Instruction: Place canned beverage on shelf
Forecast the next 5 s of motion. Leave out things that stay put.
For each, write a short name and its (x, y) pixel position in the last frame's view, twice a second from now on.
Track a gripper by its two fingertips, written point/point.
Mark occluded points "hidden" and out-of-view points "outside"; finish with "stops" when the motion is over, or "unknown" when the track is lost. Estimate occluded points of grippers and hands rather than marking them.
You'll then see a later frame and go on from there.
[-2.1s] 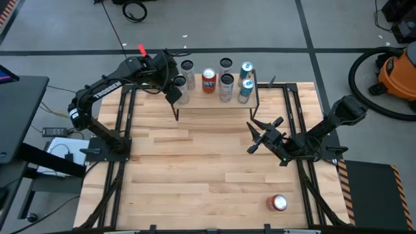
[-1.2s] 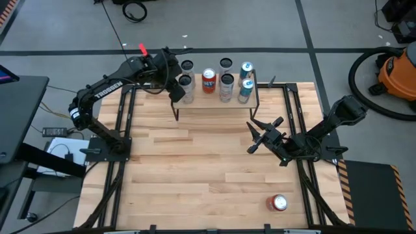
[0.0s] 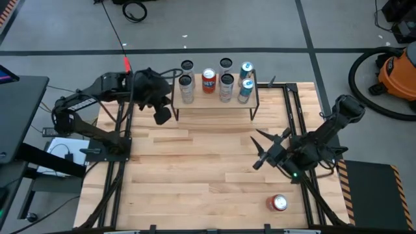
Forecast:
robot's left gripper: (172, 102)/(172, 102) (173, 106)/(173, 106) (176, 105)/(176, 105) (176, 105)/(176, 105) (176, 105)/(176, 105) (178, 119)/(178, 119) (176, 133)/(176, 133) stops
robot's right gripper: (250, 135)/(256, 129) (251, 147)/(259, 135) (252, 151)/(261, 138) (252, 151)/(260, 138) (251, 153)/(261, 138) (254, 162)/(264, 143) (250, 158)/(262, 139) (253, 163)/(262, 142) (256, 163)/(266, 143) (268, 174)/(274, 153) (284, 190)/(286, 165)

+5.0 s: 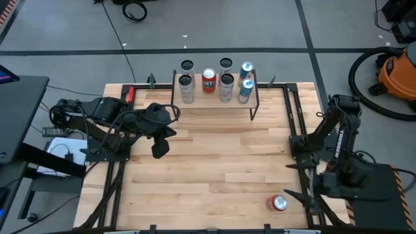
robot's left gripper: (176, 133)/(176, 133) (176, 133)/(176, 133) (180, 133)/(180, 133) (180, 133)/(180, 133) (180, 133)/(180, 133) (180, 133)/(180, 133) (184, 135)/(184, 135) stops
robot's right gripper: (284, 190)/(286, 165) (301, 211)/(296, 185) outside/(304, 207) outside/(281, 225) (272, 230)/(255, 208) (288, 183)/(273, 161) (286, 192)/(275, 173) (283, 205)/(276, 186) (282, 202)/(281, 185) (283, 207)/(283, 189) (284, 216)/(284, 199)

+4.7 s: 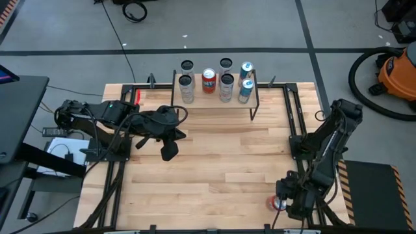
red soda can: (277, 203) (275, 204) (272, 204) (268, 201) (268, 203) (266, 200) (256, 189) (243, 173) (229, 156) (220, 132) (215, 118)
robot's left gripper: (186, 136)/(186, 136) (186, 136)/(186, 136) (188, 138)/(188, 138) (188, 138)/(188, 138) (188, 139)/(188, 139) (188, 139)/(188, 139) (188, 139)/(188, 139) (187, 139)/(187, 139) (185, 137)/(186, 141) (185, 129)/(187, 139) (182, 122)/(184, 132)
robot's right gripper: (287, 211)/(287, 193) (281, 214)/(282, 196) (275, 215)/(275, 197) (266, 210)/(268, 193) (265, 210)/(267, 194) (266, 211)/(266, 195) (252, 203)/(252, 186) (239, 188)/(239, 172) (227, 166)/(227, 150) (217, 138)/(217, 123) (213, 121)/(213, 106)

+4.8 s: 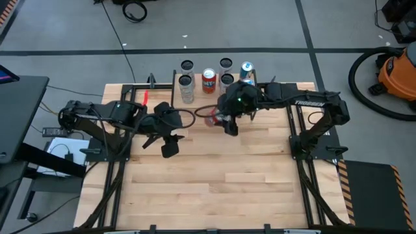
red soda can: (215, 118) (216, 118) (217, 118) (218, 119) (218, 119) (218, 119) (217, 118) (217, 121) (218, 125) (217, 129) (220, 128)
robot's left gripper: (182, 126)/(184, 137) (185, 122)/(187, 132) (190, 123)/(192, 133) (196, 123)/(197, 134) (195, 119)/(198, 129) (196, 118)/(199, 130) (197, 119)/(198, 135) (205, 120)/(206, 135) (209, 119)/(210, 135) (213, 122)/(214, 138) (216, 123)/(217, 139)
robot's right gripper: (214, 125)/(215, 110) (213, 120)/(213, 104) (210, 119)/(209, 104) (219, 128)/(217, 112) (220, 128)/(218, 112) (220, 128)/(218, 112) (219, 126)/(217, 111) (218, 130)/(214, 114) (218, 134)/(213, 118) (219, 138)/(213, 123) (218, 139)/(212, 123)

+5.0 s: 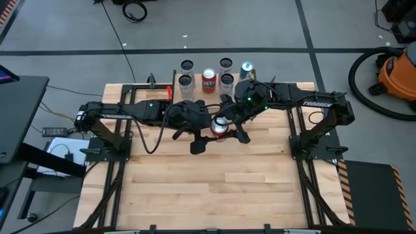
red soda can: (220, 128) (219, 127) (218, 126) (218, 123) (217, 124) (212, 120) (205, 114) (205, 112) (205, 110) (204, 109) (201, 109)
robot's left gripper: (216, 123)/(217, 139) (216, 124)/(217, 138) (214, 123)/(214, 135) (214, 123)/(214, 131) (213, 123)/(213, 130) (210, 120)/(210, 128) (194, 114)/(195, 122) (174, 110)/(174, 118) (167, 109)/(167, 117) stops
robot's right gripper: (218, 139)/(212, 123) (218, 139)/(212, 123) (216, 137)/(211, 121) (213, 135)/(208, 119) (211, 136)/(207, 120) (208, 133)/(206, 116) (201, 126)/(200, 108) (193, 113)/(195, 98) (194, 110)/(200, 96) (198, 110)/(204, 98) (191, 108)/(200, 97)

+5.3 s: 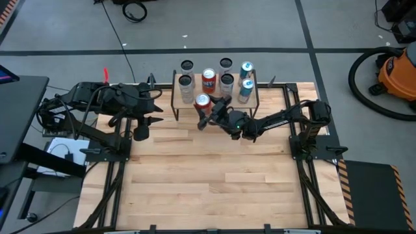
red soda can: (203, 105) (205, 102) (204, 99) (204, 97) (204, 98) (206, 96) (205, 97) (206, 95) stops
robot's right gripper: (195, 104)/(205, 94) (197, 100)/(208, 92) (196, 97)/(207, 88) (196, 95)/(207, 87) (197, 96)/(209, 88) (199, 92)/(211, 86) (195, 95)/(207, 87) (196, 92)/(209, 84) (197, 95)/(211, 86) (199, 93)/(214, 85) (200, 95)/(215, 87)

